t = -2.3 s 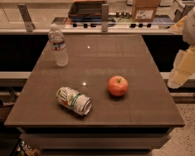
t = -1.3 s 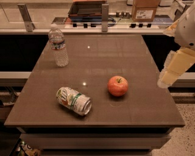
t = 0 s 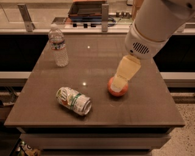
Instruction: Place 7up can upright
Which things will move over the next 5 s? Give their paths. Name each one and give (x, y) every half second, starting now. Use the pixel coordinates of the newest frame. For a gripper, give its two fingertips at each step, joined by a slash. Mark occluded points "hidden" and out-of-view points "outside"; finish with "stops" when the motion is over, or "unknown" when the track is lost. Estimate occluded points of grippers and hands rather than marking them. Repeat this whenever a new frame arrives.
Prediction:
robot gripper: (115, 90)/(129, 38) (110, 95)/(126, 43) (106, 99)/(123, 48) (99, 103)/(119, 53) (87, 106)/(108, 59) (77, 110)/(97, 64) (70, 113)/(88, 68) (65, 114)/(81, 70) (63, 117)/(78, 72) (65, 116)/(76, 79) (71, 107)/(76, 91)

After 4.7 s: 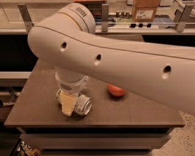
white and green 7up can: (74, 101) (75, 97) (75, 96) (74, 97) (73, 94) (73, 86) (70, 77) (65, 76) (59, 78) (53, 79) (46, 78)
robot gripper: (67, 115)/(76, 84) (71, 107)/(76, 91) (71, 106)/(76, 90) (71, 107)/(76, 91) (70, 105)/(75, 88) (71, 97)/(75, 81) (68, 87)/(73, 72) (63, 86)/(68, 70) (57, 88)/(63, 72) (51, 89)/(57, 72) (45, 88)/(51, 71)

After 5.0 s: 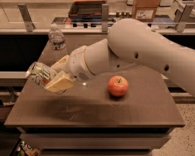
white and green 7up can: (46, 78) (46, 79) (49, 79) (54, 81) (59, 84) (62, 86) (63, 85) (67, 84) (69, 84) (69, 83) (69, 82)
robot gripper: (45, 88)/(51, 71) (44, 89)/(50, 71) (48, 89)/(54, 72) (53, 90)/(59, 74) (57, 93)/(64, 77) (59, 95)/(66, 80) (60, 94)/(68, 79) (63, 95)/(71, 79) (65, 95)/(73, 80) (65, 94)/(73, 79) (63, 102)/(79, 74)

